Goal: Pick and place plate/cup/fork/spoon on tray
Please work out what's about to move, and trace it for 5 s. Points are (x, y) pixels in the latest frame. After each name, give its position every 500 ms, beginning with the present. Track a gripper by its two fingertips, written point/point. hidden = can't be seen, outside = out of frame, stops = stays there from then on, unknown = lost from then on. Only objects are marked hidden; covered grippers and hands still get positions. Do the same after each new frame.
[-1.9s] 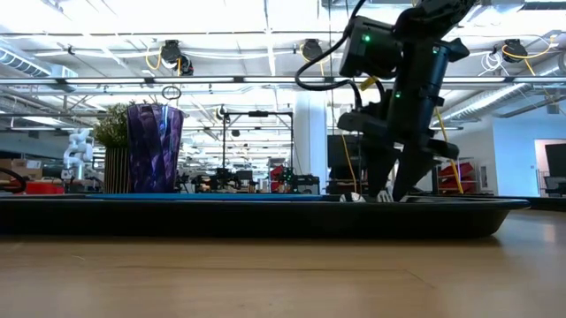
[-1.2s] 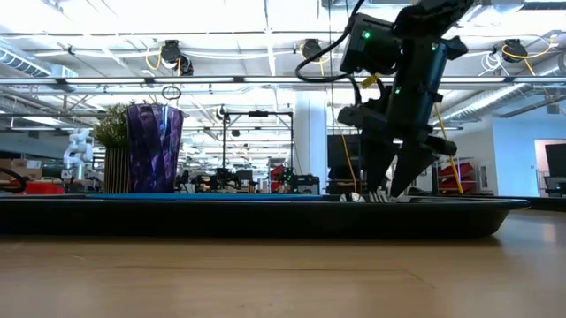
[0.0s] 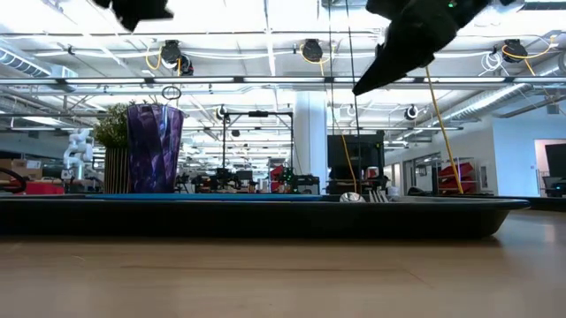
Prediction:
black tray: (246, 216) (246, 216) (246, 216) (246, 216) (246, 216) (252, 216) (260, 216) (266, 215) (276, 215) (286, 215) (292, 215)
purple cup: (155, 152) (155, 152) (155, 152) (155, 152) (155, 152) (157, 152) (162, 152) (167, 152) (173, 152) (179, 152) (183, 152)
blue plate: (204, 198) (204, 198) (204, 198) (204, 198) (204, 198) (212, 198) (222, 198) (231, 198) (243, 198) (255, 198) (263, 198)
metal spoon: (352, 198) (352, 198) (352, 198) (352, 198) (352, 198) (356, 198) (362, 198) (367, 198) (374, 198) (381, 198) (385, 198)
metal fork: (378, 198) (378, 198) (378, 198) (378, 198) (378, 198) (382, 198) (386, 198) (391, 198) (396, 197) (402, 197) (405, 197)
robot's left gripper: (175, 12)/outside (103, 93)/(93, 85) (42, 143)/(24, 145) (17, 186)/outside (22, 206)/outside (38, 207)/(12, 213) (46, 207)/(21, 213) (61, 206)/(39, 211) (77, 204)/(57, 209) (98, 197)/(81, 201) (125, 146)/(113, 147)
robot's right gripper: (358, 88)/(356, 92) (377, 69)/(373, 75) (388, 17)/(383, 30) (394, 7)/(387, 21) (394, 7)/(387, 21) (394, 7)/(387, 21) (394, 7)/(387, 21) (394, 7)/(387, 21) (394, 8)/(387, 22) (394, 8)/(387, 22) outside/(392, 13)

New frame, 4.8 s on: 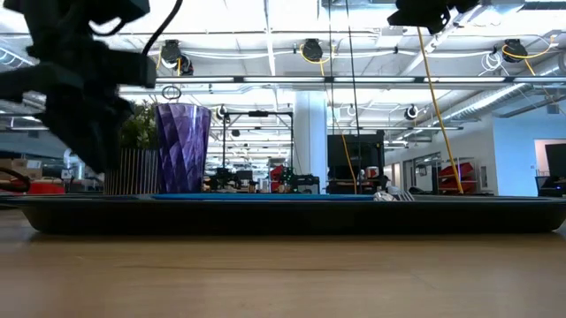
black tray: (292, 215) (292, 215) (292, 215) (292, 215) (292, 215) (292, 215) (291, 215) (288, 216) (283, 216) (278, 216) (276, 216)
blue plate: (263, 198) (263, 198) (263, 198) (263, 198) (263, 198) (263, 198) (262, 198) (260, 198) (254, 198) (249, 198) (247, 198)
robot's left gripper: (119, 173)/(105, 176) (128, 98)/(122, 94) (127, 34)/(124, 23) (128, 31)/(125, 21) (131, 14)/(127, 1) (128, 12)/outside (128, 11)/outside (129, 11)/outside (129, 11)/outside (128, 10)/outside (126, 4)/outside
robot's right gripper: (395, 5)/(388, 20) outside/(395, 13) (420, 3)/(413, 22) (423, 62)/(420, 73) (440, 134)/(433, 135) (514, 166)/(496, 166) (558, 201)/(527, 198) outside/(542, 201) outside/(542, 200) (525, 133)/(504, 138) (395, 12)/(390, 26)

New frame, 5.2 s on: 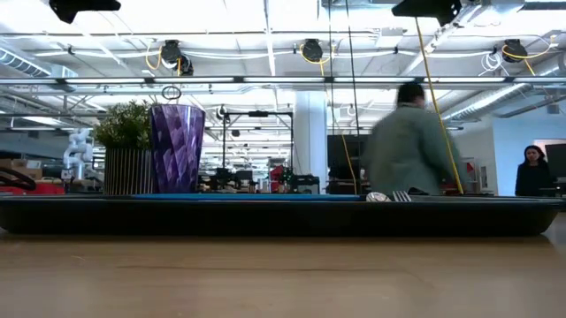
robot's left gripper: (122, 4)/outside outside (101, 16)/(101, 16) outside (88, 16)/(88, 16) (109, 29)/(109, 29) (125, 59)/(125, 59) (130, 74)/(130, 73) (134, 77)/(134, 77) stops
robot's right gripper: outside/(391, 12) (422, 3)/(421, 4) (434, 3)/(434, 3) (443, 9)/(443, 9) (454, 41)/(454, 41) (445, 58)/(445, 58) (442, 74)/(442, 74) (441, 83)/(441, 83) (444, 89)/(444, 89) (441, 74)/(441, 74) (442, 68)/(442, 68)

